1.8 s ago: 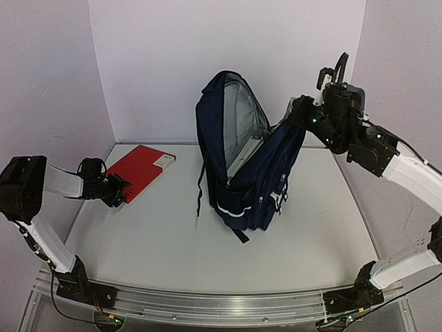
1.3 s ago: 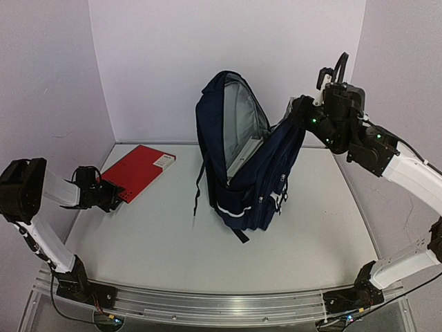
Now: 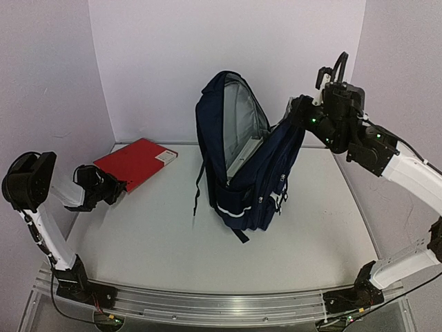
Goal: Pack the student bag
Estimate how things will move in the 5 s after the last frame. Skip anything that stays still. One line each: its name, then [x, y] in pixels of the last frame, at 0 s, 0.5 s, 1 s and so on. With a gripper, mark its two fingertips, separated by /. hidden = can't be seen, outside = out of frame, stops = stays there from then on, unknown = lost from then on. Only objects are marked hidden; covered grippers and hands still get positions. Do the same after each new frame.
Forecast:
red folder: [136, 163] [133, 145] [158, 159] [181, 170] [181, 165] [179, 161] [174, 162] [169, 163] [164, 165] [166, 171] [169, 179]
navy backpack: [245, 154] [244, 154] [244, 154] [244, 154] [244, 154] [242, 154] [233, 155] [224, 156] [215, 158] [214, 157] [211, 162]
left gripper: [127, 183]/[125, 188] [120, 149]/[118, 153] [138, 151]/[135, 154] [163, 157]/[160, 159] [164, 151]/[161, 154] [164, 147]/[161, 149] [157, 148]/[154, 150] [150, 148]/[148, 150] [144, 148]/[142, 151] [146, 147]/[139, 154] [148, 137]/[128, 156]
right gripper: [289, 112]/[291, 117] [287, 111]/[289, 116] [286, 111]/[288, 116] [286, 111]/[288, 116] [286, 111]/[288, 116] [277, 115]/[281, 120] [234, 139]/[244, 143] [190, 163]/[207, 166] [150, 186]/[172, 187] [149, 199]/[169, 194] [158, 203]/[173, 194]

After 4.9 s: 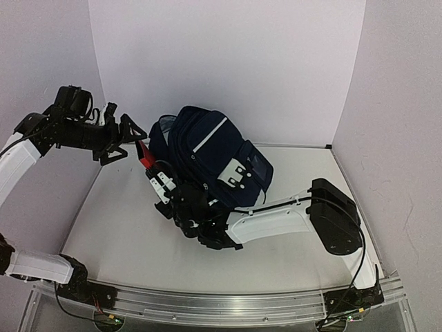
red folder: [169, 178] [169, 183] [162, 184] [145, 180] [126, 178] [128, 185] [127, 186] [126, 186] [125, 187] [125, 185] [127, 181]
navy backpack: [211, 160] [211, 169] [218, 170] [223, 171] [222, 172] [223, 172] [226, 174] [233, 180] [240, 186] [243, 187] [246, 186]
left gripper: [147, 136]/[128, 154] [150, 143]/[131, 165] [142, 159]/[133, 169] [125, 165]/[122, 168] [109, 164]/[107, 167] [110, 171]/[108, 174] [109, 171]/[107, 174] [108, 171]/[106, 174] [107, 171]/[105, 174] [107, 170]/[105, 172] [108, 165]/[106, 168]
right gripper: [157, 202]/[173, 194] [160, 206]/[176, 196] [159, 211]/[175, 195] [164, 198]/[178, 186] [171, 175]/[184, 176] [172, 178]/[182, 180] [178, 179]/[185, 182] [177, 181]/[183, 185] [176, 184]/[182, 188] [179, 182]/[186, 185] [195, 176]/[199, 179]

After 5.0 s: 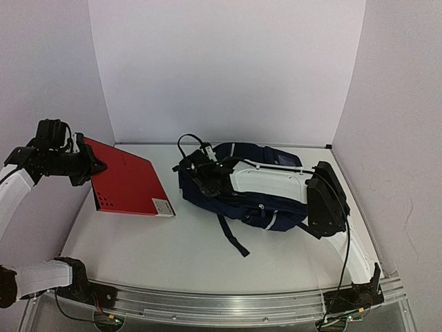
red folder: [126, 181] [140, 173] [166, 160] [168, 168] [167, 173] [162, 182] [162, 177] [175, 173] [192, 175] [208, 177] [228, 177]
grey book: hidden [247, 185] [240, 189] [241, 189] [242, 189] [243, 188] [243, 187] [243, 188] [244, 190] [244, 192] [256, 193]
left gripper: [108, 166]/[106, 169] [118, 156]/[116, 159] [133, 145]/[131, 148] [134, 156]/[132, 158] [135, 162]/[132, 165] [133, 166]/[131, 168] [133, 161]/[131, 163] [148, 158]/[146, 160] [167, 161]/[165, 163] [186, 164]/[184, 166] [210, 165]/[208, 167]
right gripper: [193, 177]/[198, 180] [220, 165]/[224, 166] [232, 158]/[234, 162] [238, 155]/[240, 160] [240, 154]/[242, 158] [245, 152]/[247, 157] [247, 150]/[249, 155] [248, 151]/[250, 155] [248, 151]/[250, 155] [249, 152]/[251, 156] [248, 156]/[250, 160]

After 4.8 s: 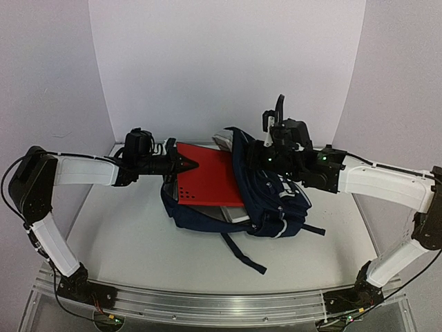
red folder: [219, 177] [239, 177] [226, 182] [225, 178] [223, 173] [225, 172] [230, 175] [233, 179] stops
navy backpack: [239, 187] [262, 188] [251, 187] [248, 185] [245, 183] [247, 183] [253, 183] [257, 184] [260, 184] stops
grey book: [247, 193] [268, 192] [255, 194] [253, 192] [250, 190] [252, 189] [257, 189] [261, 190] stops
left gripper: [199, 165]/[197, 167] [225, 166]/[223, 168] [213, 171]/[210, 175] [209, 167]/[206, 170] [204, 163]/[202, 165] [206, 160]/[204, 163] [212, 164]/[210, 167] [216, 171]/[214, 174] [208, 177]/[206, 180] stops
right gripper: [247, 152]/[249, 156] [249, 160]/[251, 164] [242, 158]/[244, 162] [234, 155]/[237, 159] [226, 152]/[229, 156] [221, 153]/[225, 156] [208, 143]/[212, 155] [204, 128]/[208, 152] [275, 136]/[272, 153] [288, 144]/[286, 158] [288, 152]/[288, 165]

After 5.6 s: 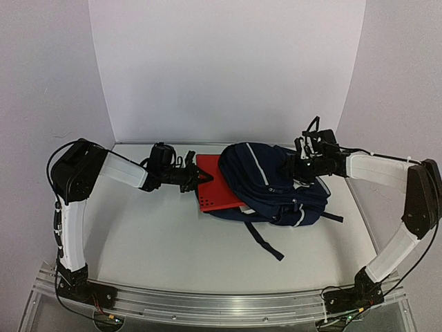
red folder: [233, 180] [234, 176] [235, 172] [236, 169] [238, 168] [228, 173] [214, 177] [217, 180] [221, 183] [225, 186] [229, 187]
navy backpack: [264, 184] [266, 183] [268, 181] [269, 180] [273, 179] [264, 182] [245, 187] [248, 190] [250, 193] [251, 195] [240, 194]
grey book: [264, 190] [265, 188] [265, 187] [265, 186] [268, 186] [258, 190] [239, 196] [240, 197] [241, 199] [242, 200] [228, 198]
left gripper: [214, 178]/[212, 180] [215, 171]/[213, 173] [217, 164]/[215, 167] [218, 157]/[216, 160] [221, 156]/[219, 159] [210, 162]/[208, 164] [194, 167]/[192, 170] [198, 170]/[196, 173] [202, 173]/[200, 176] [207, 176]/[205, 179] [214, 174]/[211, 177]
right gripper: [287, 161]/[291, 173] [285, 159]/[288, 168] [282, 157]/[285, 164] [280, 155]/[281, 160] [277, 154]/[278, 159] [264, 161]/[266, 167] [233, 169]/[238, 178] [224, 177]/[231, 185] [215, 185]/[225, 191] [219, 188]/[226, 191] [229, 161]/[234, 165]

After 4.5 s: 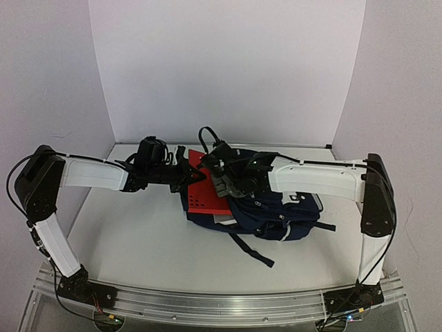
red folder: [225, 186] [229, 186] [230, 187] [228, 189] [226, 190] [225, 192] [231, 177] [236, 170] [235, 168] stops
navy backpack: [252, 195] [240, 194] [232, 193] [229, 194] [227, 194] [227, 196] [235, 182] [240, 175] [239, 171] stops
grey book: [243, 200] [229, 198] [219, 197] [214, 198] [209, 199] [209, 201] [215, 184] [221, 174] [222, 168] stops
left gripper: [207, 176]/[204, 179] [213, 174]/[211, 177] [211, 175]/[205, 180] [193, 182]/[179, 190] [175, 188]/[153, 200] [164, 204]/[148, 212] [175, 180]/[169, 185] [183, 165]/[180, 168] [183, 156]/[181, 159] stops
right gripper: [218, 190]/[226, 193] [228, 163]/[233, 167] [233, 148]/[236, 151] [229, 149]/[232, 153] [225, 151]/[229, 154] [224, 154]/[227, 158] [229, 143]/[232, 147] [236, 138]/[241, 150] [242, 177]/[246, 187] [247, 202]/[249, 207] [250, 203]/[251, 206]

